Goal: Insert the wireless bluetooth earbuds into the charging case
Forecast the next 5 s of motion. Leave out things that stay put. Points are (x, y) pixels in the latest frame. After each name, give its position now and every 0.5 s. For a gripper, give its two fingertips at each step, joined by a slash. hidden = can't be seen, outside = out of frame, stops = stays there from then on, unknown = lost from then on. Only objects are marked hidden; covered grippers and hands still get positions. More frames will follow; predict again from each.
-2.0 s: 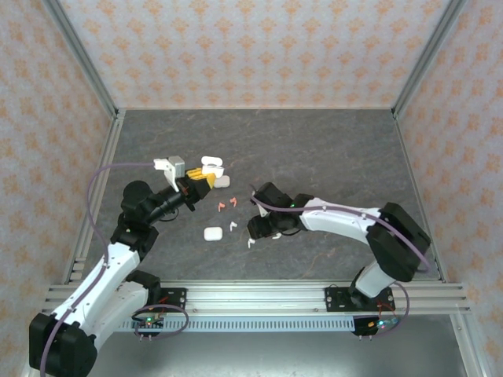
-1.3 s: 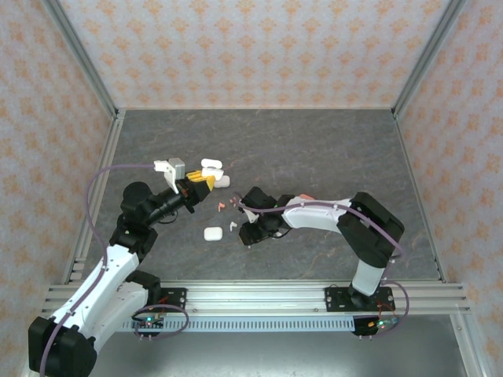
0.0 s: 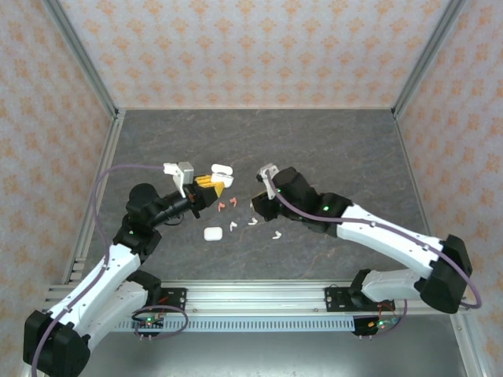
white charging case: (222, 176) (233, 181) (236, 183) (236, 182) (236, 182) (236, 181) (235, 181) (235, 181) (234, 182) (234, 180) (239, 179)
white earbud: (251, 205) (241, 187) (235, 181) (234, 183) (236, 183) (239, 184) (239, 184) (238, 185) (238, 185) (238, 183) (243, 182)
robot's left gripper: (220, 180)/(222, 183) (235, 188)/(237, 191) (235, 187)/(237, 190) (235, 187)/(237, 190) (235, 187)/(237, 190) (233, 185)/(235, 188) (233, 186)/(234, 189) (232, 186)/(234, 189) (231, 186)/(233, 189) (232, 184)/(233, 188) (238, 185)/(239, 188)
robot's right gripper: (254, 200)/(258, 198) (250, 169)/(254, 166) (237, 176)/(240, 173) (235, 181)/(239, 176) (238, 176)/(251, 166) (277, 195)/(291, 195) (276, 228)/(288, 230) (276, 233)/(284, 234) (277, 231)/(282, 232) (279, 196)/(283, 193) (272, 168)/(276, 164)

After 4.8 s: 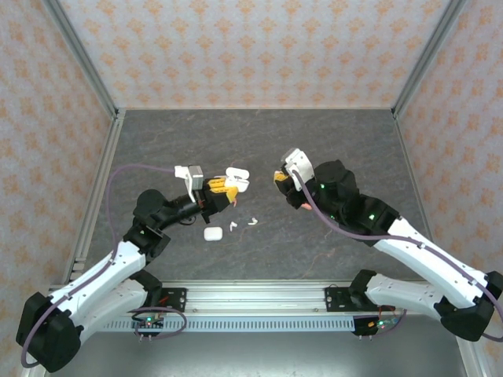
white charging case: (237, 180) (243, 178) (245, 180) (245, 181) (245, 182) (245, 182) (244, 181) (244, 181) (244, 180) (245, 179) (248, 180)
white earbud: hidden (264, 170) (253, 175) (251, 178) (249, 181) (248, 182) (245, 182) (243, 182) (240, 181) hidden hidden
robot's left gripper: (234, 184)/(236, 187) (241, 183)/(242, 186) (243, 184)/(244, 187) stops
robot's right gripper: (278, 175)/(282, 171) (264, 172)/(267, 167) (256, 173)/(258, 168) (254, 177)/(256, 171) (253, 181)/(256, 174) (252, 183)/(255, 176) (250, 188)/(254, 177) (255, 182)/(268, 158) (259, 178)/(274, 163) (245, 189)/(251, 176) (249, 190)/(256, 176)

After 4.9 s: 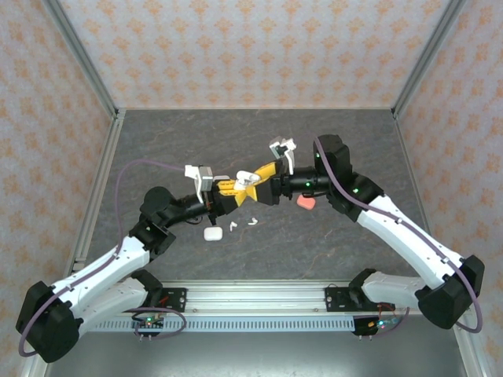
white charging case: (247, 181) (254, 177) (258, 175) (258, 179) (256, 182) stops
pink charging case: (306, 202) (306, 202) (306, 202) (306, 202) (306, 202) (306, 202) (306, 203) (306, 203) hidden (285, 193) (268, 188)
robot's left gripper: (244, 187)/(245, 190) (248, 182)/(249, 184) (259, 178)/(262, 178) (256, 182)/(259, 181) (248, 182)/(260, 179) (236, 165)/(254, 161) (222, 164)/(242, 161) (220, 166)/(240, 162) (216, 164)/(237, 162) (224, 171)/(240, 172) (245, 181)/(257, 187)
robot's right gripper: (247, 190)/(254, 177) (266, 178)/(284, 166) (296, 185)/(324, 186) (299, 195)/(327, 194) (297, 198)/(323, 192) (290, 201)/(314, 193) (292, 207)/(312, 199) (299, 212)/(314, 206) (300, 210)/(309, 206) (287, 195)/(295, 189) (271, 195)/(277, 186)

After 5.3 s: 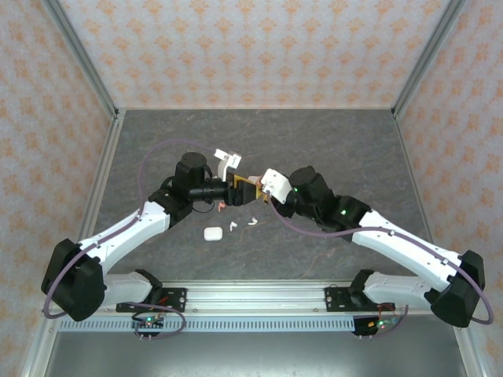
pink charging case: (265, 188) (262, 187) (259, 185) (257, 183) (254, 180) (253, 178) (229, 167) (189, 153) (187, 160) stops
robot's left gripper: (253, 184)/(262, 189) (260, 186)/(263, 188) (259, 184)/(261, 185) (252, 184)/(254, 187) (251, 182)/(253, 185) (250, 182)/(252, 186) (227, 171)/(229, 174) (188, 160)/(192, 161) (185, 166)/(188, 168) stops
robot's right gripper: (268, 193)/(274, 183) (266, 193)/(271, 183) (268, 197)/(288, 170) (269, 192)/(281, 176) (264, 181)/(273, 170) (263, 170)/(272, 160) (268, 170)/(278, 163) (232, 196)/(241, 193) (212, 201)/(220, 197) (215, 205)/(222, 201) (218, 208)/(224, 204)

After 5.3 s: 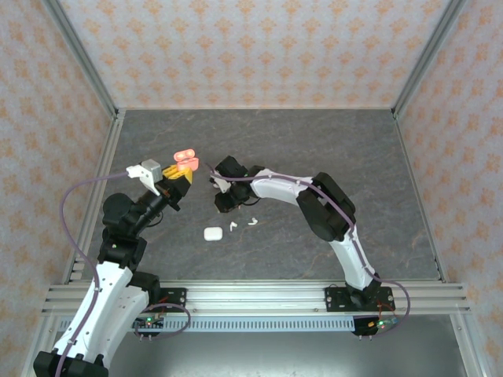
pink charging case: (186, 161) (199, 166) (227, 176) (228, 176) (229, 177) (225, 177) (221, 177) (218, 178) stops
pink earbud: hidden hidden (238, 163) (232, 168) (226, 174) (221, 177) (217, 178) (213, 180) stops
robot's left gripper: (185, 167)/(189, 168) (197, 171)/(200, 173) (224, 180)/(227, 183) (226, 180)/(228, 183) (227, 181)/(230, 184) (228, 182)/(230, 185) (221, 179)/(224, 182) (215, 183)/(217, 187) stops
robot's right gripper: (220, 207)/(224, 205) (240, 181)/(243, 179) (242, 160)/(246, 157) (232, 168)/(235, 165) (227, 174)/(230, 171) (223, 180)/(230, 170) (252, 150)/(267, 145) (239, 196)/(253, 194) (229, 198)/(241, 195) (231, 202)/(240, 199) (233, 204)/(240, 201)

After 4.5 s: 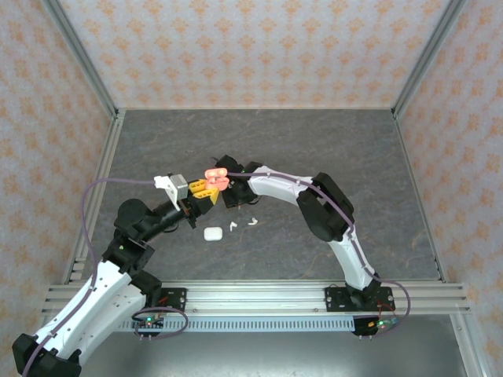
pink charging case: (217, 179) (217, 179) (217, 178) (225, 173) (238, 173) stops
pink earbud: (212, 181) (212, 181) (212, 181) (220, 174) (233, 173) stops
robot's left gripper: (214, 184)/(217, 188) (214, 184)/(217, 188) (214, 184)/(217, 187) (222, 178)/(224, 181) (235, 177)/(237, 180) stops
robot's right gripper: (231, 202)/(240, 199) (233, 204)/(240, 201) (244, 202)/(250, 200) (274, 155)/(280, 155) (260, 152)/(266, 151) (248, 157)/(254, 156) (247, 162)/(252, 161) (245, 164)/(251, 163) (243, 164)/(250, 162) (240, 166)/(249, 164) (239, 166)/(253, 163)

